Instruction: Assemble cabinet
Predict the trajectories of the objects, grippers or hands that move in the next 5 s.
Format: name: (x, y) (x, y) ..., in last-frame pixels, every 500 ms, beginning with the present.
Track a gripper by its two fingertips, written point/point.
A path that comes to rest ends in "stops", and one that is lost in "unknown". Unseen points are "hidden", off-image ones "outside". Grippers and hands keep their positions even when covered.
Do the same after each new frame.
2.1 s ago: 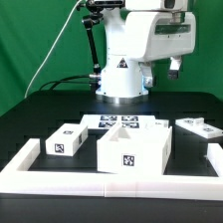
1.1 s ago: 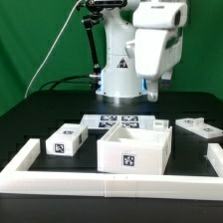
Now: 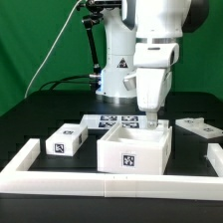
white cabinet body: (135, 148) (135, 148) (135, 148) (135, 148) (134, 148) (134, 148) (138, 149) (139, 151) (155, 153) (175, 157) (186, 159)
gripper: (153, 127)/(158, 116) (151, 131)/(157, 119) (151, 144)/(158, 131) (150, 145)/(157, 134) (153, 141)/(155, 137) (154, 139)/(154, 139) (154, 140)/(155, 139) (155, 141)/(155, 141) (170, 145)/(170, 145) (190, 149)/(190, 149) (191, 152)/(188, 146)

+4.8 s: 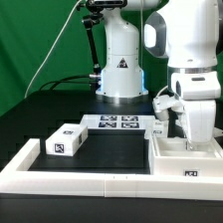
gripper: (190, 150)/(190, 149) (192, 156)/(186, 143) (189, 135)/(182, 123) (199, 119)/(192, 111) (199, 122)/(193, 112) (206, 123)/(191, 113) (205, 123)/(189, 114) (208, 124)/(188, 116) (207, 124)/(187, 116) (213, 127)/(194, 119) (205, 126)/(197, 122)

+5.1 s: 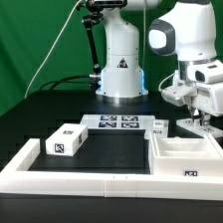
white cabinet door with handle: (200, 128) (202, 129) (195, 120) (190, 118) (185, 118) (181, 119) (179, 122) (183, 124) (186, 125) (187, 125) (188, 126)
gripper: (204, 126)/(198, 123) (201, 125)/(200, 124) (195, 116)/(194, 115) (186, 113)/(185, 113) (182, 113)/(181, 112) (178, 115)/(178, 114) (176, 118)/(176, 117) (177, 118)/(176, 118) (186, 119)/(185, 119) (185, 120)/(185, 119) (187, 121)/(187, 120)

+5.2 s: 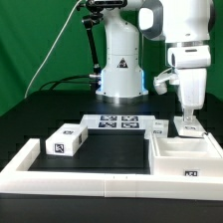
white cabinet door with handle: (189, 127) (190, 127) (189, 129) (189, 131) (194, 136) (197, 141) (198, 144) stops
gripper: (188, 121)/(188, 121) (189, 122)/(189, 121) (188, 124)/(188, 123) (188, 126)/(187, 125) (194, 132)/(193, 131) (194, 133)/(193, 132) (197, 144)/(197, 142) (197, 143)/(196, 142) (199, 146)/(194, 135) (192, 129)/(186, 115) (181, 124)/(177, 112)

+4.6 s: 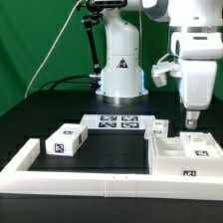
white cabinet door with handle: (158, 130) (158, 130) (158, 130) (158, 130) (158, 130) (158, 130) (158, 130) (158, 130) (158, 130) (159, 125) (165, 120)
gripper: (190, 125)/(184, 113) (177, 124)/(174, 113) (173, 125)/(173, 113) (170, 120)/(170, 111) (166, 120)/(167, 111) (162, 122)/(163, 114) (161, 127)/(163, 118) (160, 128)/(161, 124) (160, 127)/(160, 126) (162, 122)/(162, 121) (169, 116)/(169, 115)

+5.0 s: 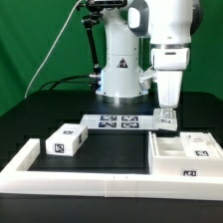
white cabinet door with handle: (165, 120) (166, 119) (167, 120) (166, 122) (164, 125) (162, 127) (161, 128) (162, 128) (164, 129) (165, 130) (166, 132)
gripper: (169, 116)/(169, 115) (172, 116)/(172, 115) (168, 116)/(168, 116) (167, 118)/(167, 117) (167, 121)/(167, 120) (163, 124)/(163, 123) (164, 124)/(164, 124) (165, 125)/(165, 124) (169, 126)/(169, 125) (168, 127)/(168, 126) (168, 129)/(168, 128)

